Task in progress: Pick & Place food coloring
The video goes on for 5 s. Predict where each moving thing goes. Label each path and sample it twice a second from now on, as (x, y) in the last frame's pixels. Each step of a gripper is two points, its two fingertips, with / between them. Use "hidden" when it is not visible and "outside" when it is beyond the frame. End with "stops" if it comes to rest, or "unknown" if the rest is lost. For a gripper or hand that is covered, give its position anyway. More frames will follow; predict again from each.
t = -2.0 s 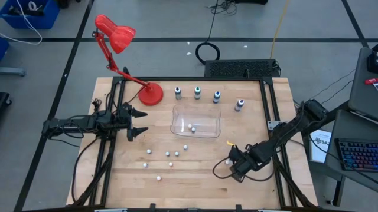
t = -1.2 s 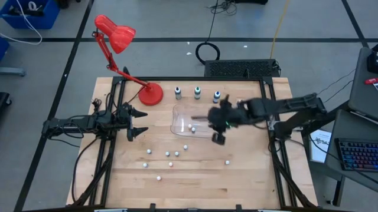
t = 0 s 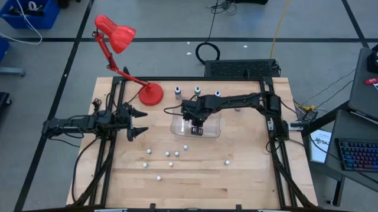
robot's right gripper: (194, 124)/(194, 122) (194, 125)/(195, 124) (194, 128)/(196, 121) (219, 152)/(221, 146) (226, 164)/(229, 158) (224, 165)/(227, 160) (225, 166)/(227, 160) (225, 165)/(226, 161) (224, 162)/(225, 161) (213, 142)/(213, 140) (209, 119)/(210, 117)

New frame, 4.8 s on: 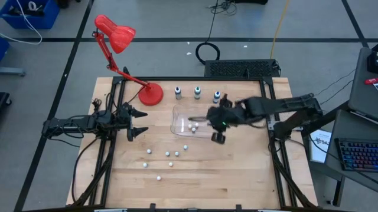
robot's left gripper: (149, 114)/(149, 128) (149, 114)/(149, 128) (149, 114)/(149, 128) (149, 114)/(149, 128) (149, 114)/(149, 128) (149, 114)/(149, 128) (149, 114)/(149, 128) (149, 114)/(149, 128) (149, 114)/(149, 128) (144, 106)/(142, 117) (144, 106)/(140, 117)
robot's right gripper: (210, 122)/(211, 121) (204, 120)/(205, 119) (202, 122)/(203, 120) (203, 125)/(203, 123) (201, 127)/(203, 122) (208, 124)/(210, 119) (234, 115)/(237, 110) (234, 117)/(235, 113) (234, 121)/(234, 116) stops

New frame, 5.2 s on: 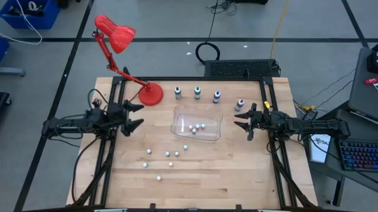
robot's left gripper: (145, 106)/(145, 119) (147, 108)/(148, 122) (153, 111)/(154, 123) (183, 127)/(182, 140) (187, 143)/(186, 154) (187, 139)/(187, 150) (188, 140)/(188, 150) (190, 139)/(190, 150) (179, 141)/(188, 146) (178, 151)/(186, 155) (194, 147)/(199, 155)

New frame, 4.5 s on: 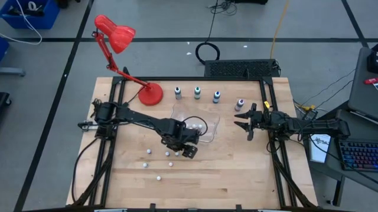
robot's left gripper: (178, 151)/(186, 155) (194, 147)/(199, 155) (199, 150)/(200, 161) (188, 146)/(191, 156) (184, 142)/(187, 151) (184, 143)/(187, 153) (186, 143)/(187, 153) (185, 142)/(187, 151) (185, 142)/(187, 151) (186, 143)/(186, 149) (186, 145)/(186, 148)

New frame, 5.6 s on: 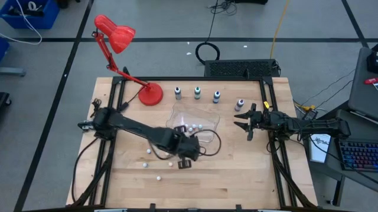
robot's left gripper: (190, 145)/(190, 148) (181, 111)/(182, 114) (183, 113)/(184, 115) (186, 117)/(186, 118) (185, 118)/(186, 120) (186, 118)/(187, 120) (190, 112)/(191, 116) (183, 143)/(183, 149) (179, 148)/(181, 157) stops

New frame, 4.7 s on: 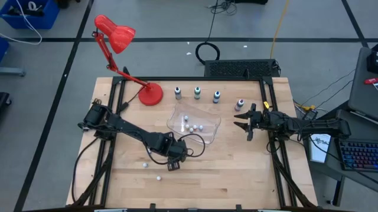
robot's left gripper: (177, 148)/(179, 157) (178, 149)/(180, 158) (178, 150)/(179, 158) (178, 149)/(179, 157) (178, 153)/(179, 155) (187, 139)/(187, 142) (196, 112)/(196, 115) (198, 119)/(198, 121) (198, 119)/(198, 121) (198, 122)/(198, 124) (199, 123)/(199, 125)

